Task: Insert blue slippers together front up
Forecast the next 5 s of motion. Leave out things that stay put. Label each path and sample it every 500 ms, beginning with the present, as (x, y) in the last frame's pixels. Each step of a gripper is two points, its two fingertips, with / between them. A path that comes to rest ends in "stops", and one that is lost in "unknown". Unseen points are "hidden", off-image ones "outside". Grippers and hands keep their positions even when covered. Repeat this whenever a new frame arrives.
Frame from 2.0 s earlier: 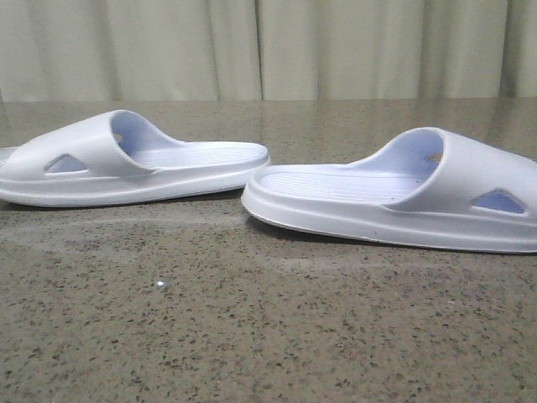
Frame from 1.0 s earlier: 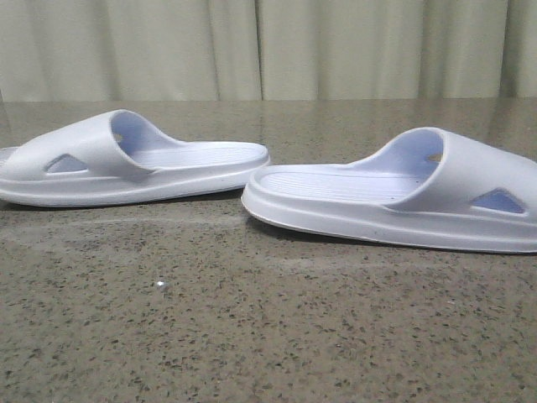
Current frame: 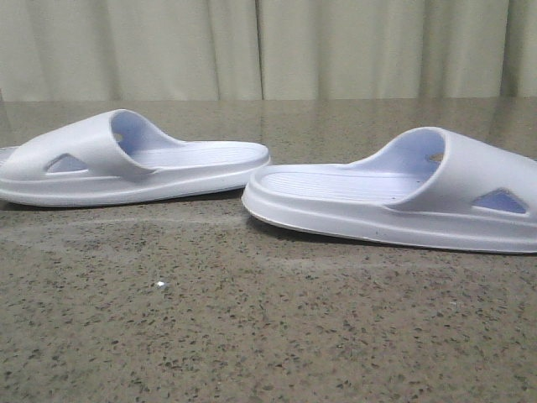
pale blue slipper: (128, 165) (128, 165) (128, 165) (128, 165) (128, 165) (128, 165) (131, 165) (139, 162) (144, 155) (141, 75) (137, 46)
left gripper: outside outside outside outside outside outside (22, 134)/(2, 188) (37, 148)/(7, 187) (41, 161)/(12, 182) (13, 51)/(0, 77) outside

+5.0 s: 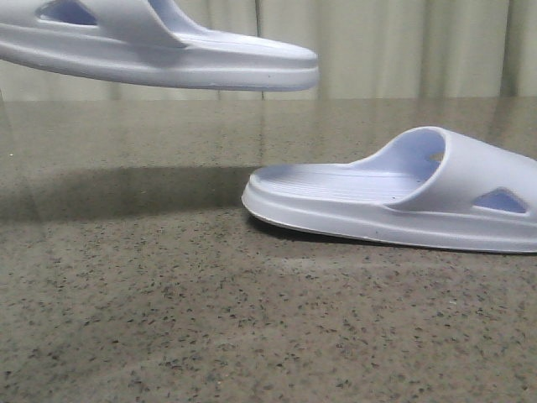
pale blue slipper: (137, 46) (138, 48) (139, 50) (140, 51) (142, 53) (142, 52) (143, 50) (147, 46) (156, 46) (175, 55) (200, 30)
pale blue slipper: (409, 198) (409, 198) (409, 198) (409, 198) (405, 197) (403, 176) (424, 113) (436, 0) (399, 3) (386, 17) hidden
right gripper: outside outside outside (529, 157)/(535, 227) (527, 164)/(535, 227) (533, 191)/(535, 228) outside outside outside outside outside

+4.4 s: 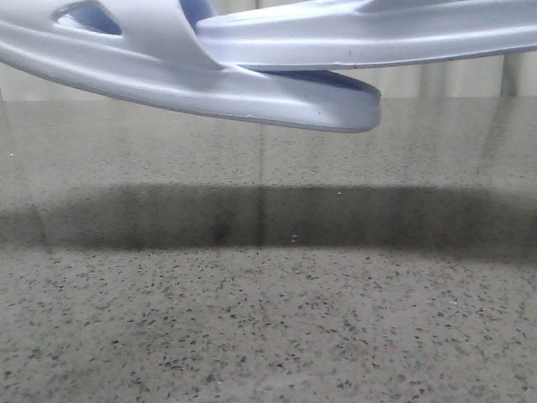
pale blue slipper: (169, 60) (195, 35) (221, 10) (221, 0) (205, 0) (215, 0) (233, 0) (221, 11) (206, 64) (196, 116) (194, 154)
pale blue slipper: (386, 17) hidden hidden hidden hidden hidden hidden (373, 13) (367, 58) (352, 108) (336, 117)
left gripper: outside outside outside outside outside outside outside outside (84, 0)/(44, 0) (84, 26)/(46, 46) (77, 57)/(35, 101)

